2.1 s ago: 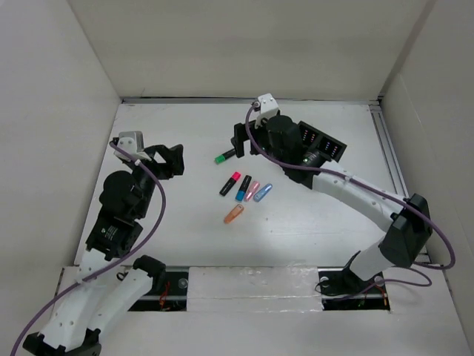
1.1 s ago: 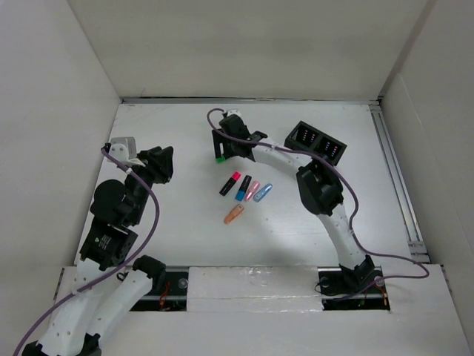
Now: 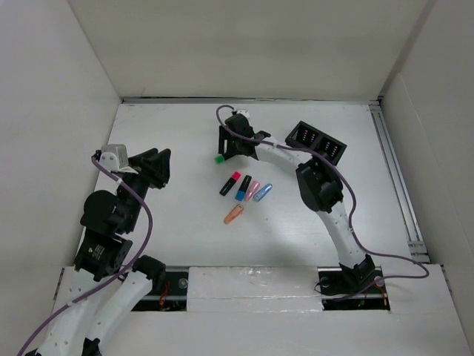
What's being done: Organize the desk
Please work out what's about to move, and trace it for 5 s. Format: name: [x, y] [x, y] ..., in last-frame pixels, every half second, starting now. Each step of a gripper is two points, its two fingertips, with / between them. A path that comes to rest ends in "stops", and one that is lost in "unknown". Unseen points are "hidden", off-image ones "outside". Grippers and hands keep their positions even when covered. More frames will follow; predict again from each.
black highlighter with green cap: [227, 155] [228, 156] [229, 155] [229, 154] [237, 160] [245, 165] [252, 152] [267, 121] [306, 119] [307, 128] hidden
robot's right gripper: [222, 149]/[240, 149] [229, 157]/[247, 157] [217, 152]/[232, 152] [225, 155]/[236, 153] [238, 162]/[244, 160] [239, 158]/[250, 155] [242, 156]/[246, 155] [266, 97]/[271, 97] [309, 101]/[314, 103] [311, 114]/[317, 115] [295, 114]/[297, 114]

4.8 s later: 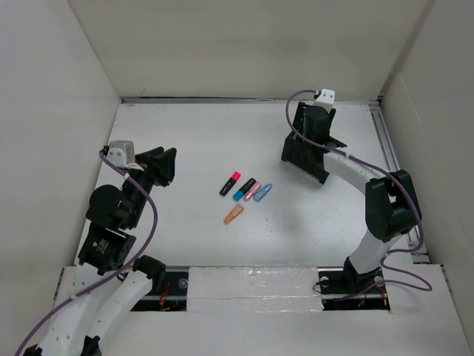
black highlighter with pink cap: [230, 183] [230, 183] [230, 183] [230, 183] [229, 183] [238, 170] [280, 130] [310, 115] hidden hidden hidden
robot's right gripper: [301, 115]/[319, 119] [247, 146]/[247, 146] [230, 186]/[244, 181] [223, 179]/[236, 174] [221, 181]/[231, 176] [224, 178]/[229, 175] [293, 92]/[299, 93] [310, 106]/[316, 107] [307, 116]/[313, 118] [296, 117]/[306, 118] [245, 174]/[254, 171]

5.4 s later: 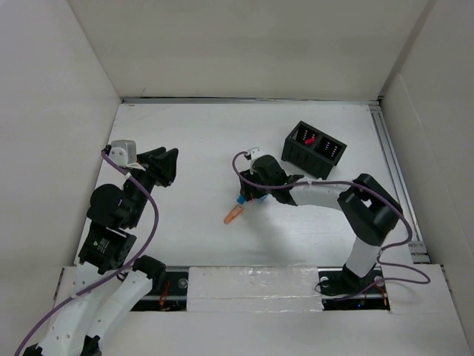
black highlighter with blue cap: [247, 191] [244, 189] [243, 184] [253, 167] [307, 119] [310, 126] hidden hidden hidden hidden hidden
robot's right gripper: [241, 192]/[253, 187] [234, 187]/[246, 182] [239, 180]/[244, 178] [242, 149]/[247, 148] [308, 103]/[314, 104] [314, 111]/[320, 112] [297, 114]/[314, 116] [272, 166]/[272, 166] [265, 191]/[275, 189] [265, 193]/[276, 191] [269, 189]/[273, 188]

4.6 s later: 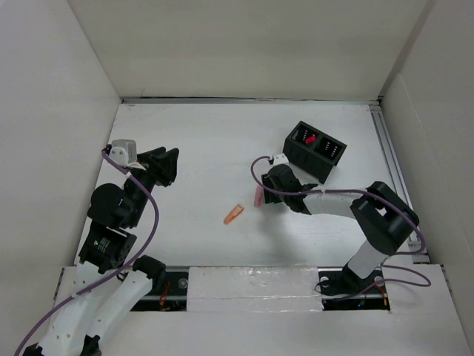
translucent pink mini cutter: [258, 196] [258, 196] [258, 196] [258, 196] [258, 196] [258, 196] [258, 196] [261, 197] [265, 191] [306, 152] [330, 139]
robot's right gripper: [266, 193]/[277, 191] [269, 188]/[274, 187] [301, 126]/[306, 127] [331, 128]/[337, 130] [326, 129]/[336, 133] [302, 139]/[302, 139] [257, 186]/[273, 182] [252, 189]/[262, 187] [256, 185]/[261, 184] [303, 130]/[308, 131] [332, 122]/[337, 124]

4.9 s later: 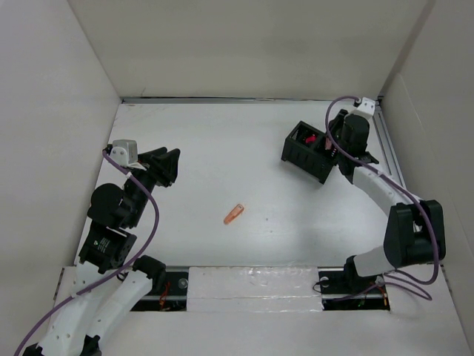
translucent orange mini cutter: [234, 214] [234, 214] [234, 214] [232, 213] [229, 213] [241, 194] [297, 149] [334, 139] hidden hidden [329, 158]
robot's right gripper: [332, 121]/[337, 123] [325, 124]/[341, 129] [250, 186]/[255, 184] [229, 221]/[241, 213] [219, 210]/[229, 203] [222, 205]/[227, 202] [303, 123]/[309, 124] [341, 123]/[347, 125] [325, 128]/[337, 132] [311, 125]/[314, 126] [244, 168]/[244, 168]

